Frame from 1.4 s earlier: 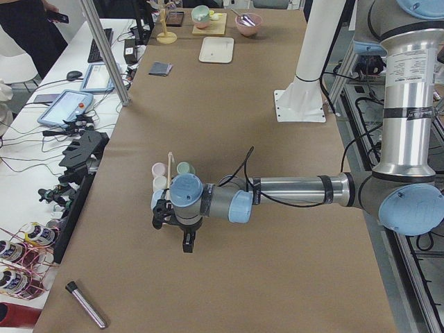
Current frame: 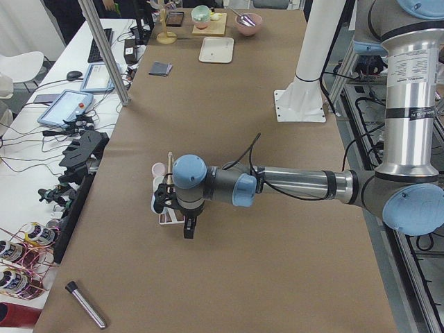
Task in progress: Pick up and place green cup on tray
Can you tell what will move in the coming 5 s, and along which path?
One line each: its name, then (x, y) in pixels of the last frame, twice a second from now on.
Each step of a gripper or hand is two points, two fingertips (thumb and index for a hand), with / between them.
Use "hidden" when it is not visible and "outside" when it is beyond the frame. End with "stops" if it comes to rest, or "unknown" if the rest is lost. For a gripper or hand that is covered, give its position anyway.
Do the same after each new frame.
left gripper: (188, 238)/(189, 234) (192, 198)/(198, 191) (196, 157)/(207, 147) (198, 134)/(214, 128) (197, 130)/(217, 135) (193, 138)/(211, 147) (189, 145)/(204, 159) (186, 151)/(199, 168) (184, 154)/(197, 172) (183, 157)/(194, 175) (183, 158)/(194, 176)
right gripper: outside outside outside (212, 33)/(212, 31) (216, 39)/(216, 37) (217, 39)/(217, 37) (218, 40)/(218, 38) stops

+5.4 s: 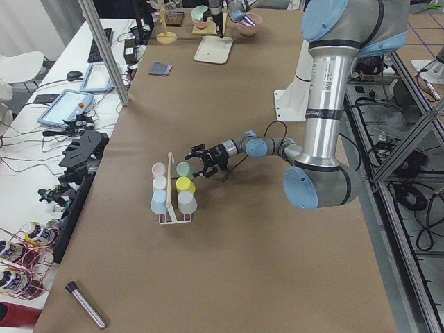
cream rectangular tray: (214, 50) (213, 50) (213, 51) (213, 52) (212, 58) (213, 69) (214, 82) (216, 93) (221, 101) (227, 109) (228, 112)
right gripper: (221, 38)/(221, 37) (220, 36)/(220, 34) (219, 33)/(219, 32) (218, 34)/(218, 33) (216, 40)/(216, 39) (217, 50)/(217, 49) (219, 62)/(219, 61) (222, 73)/(222, 71) (226, 80)/(226, 79) (231, 88)/(231, 86) (230, 88)/(230, 86)
hand on the left: outside outside (40, 92)/(48, 92) (40, 92)/(49, 93) (40, 93)/(49, 94) (37, 94)/(48, 93) (33, 95)/(48, 93) (30, 97)/(47, 92) (30, 98)/(47, 92) stops

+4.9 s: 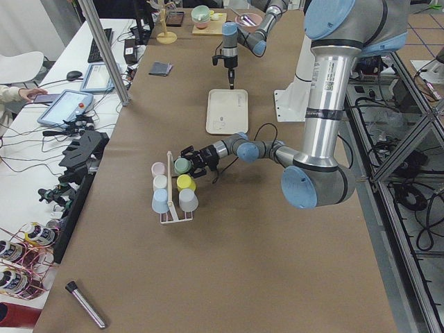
green cup: (184, 166) (187, 159) (189, 151) (191, 141) (192, 131) (195, 122) (201, 115) (214, 101) (223, 94) (224, 97) (224, 101)
dark smartphone: (46, 99) (44, 99) (42, 99) (38, 99) (34, 100) (30, 100) (28, 100) (34, 94) (41, 90) stops
left gripper: (178, 160)/(187, 173) (181, 153)/(186, 168) (184, 144)/(187, 161) (184, 133)/(190, 150) (185, 122)/(193, 139) (187, 113)/(198, 128) (193, 108)/(205, 116) (206, 100)/(218, 100) (215, 96)/(228, 93) (216, 100)/(229, 96) (217, 103)/(230, 99)
right gripper: (232, 90)/(232, 88) (226, 83)/(226, 81) (223, 73)/(223, 71) (223, 59)/(223, 56) (223, 44)/(223, 41) (223, 31)/(223, 29) (224, 24)/(224, 22) stops
hand on the left: (31, 101)/(47, 92) (30, 102)/(43, 92) (28, 102)/(38, 93) (23, 100)/(35, 93) (19, 98)/(32, 94) (16, 97)/(29, 95) (14, 99)/(28, 95) (23, 96)/(35, 90) (32, 93)/(41, 86) stops

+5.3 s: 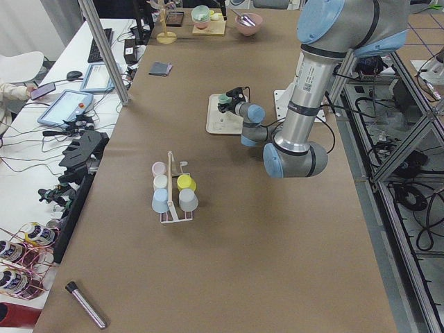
left gripper: (218, 105)/(230, 101) (219, 106)/(231, 102) (219, 107)/(232, 102) (218, 105)/(234, 101) (218, 99)/(234, 94) (218, 92)/(234, 88) (194, 88)/(206, 84) (160, 85)/(165, 81) (144, 132)/(146, 128) (133, 194)/(134, 190) (150, 238)/(151, 235)

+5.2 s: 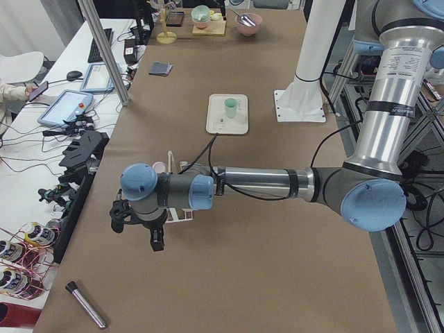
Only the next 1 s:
left gripper: (157, 250)/(159, 247) (174, 255)/(175, 251) (190, 259)/(191, 256)

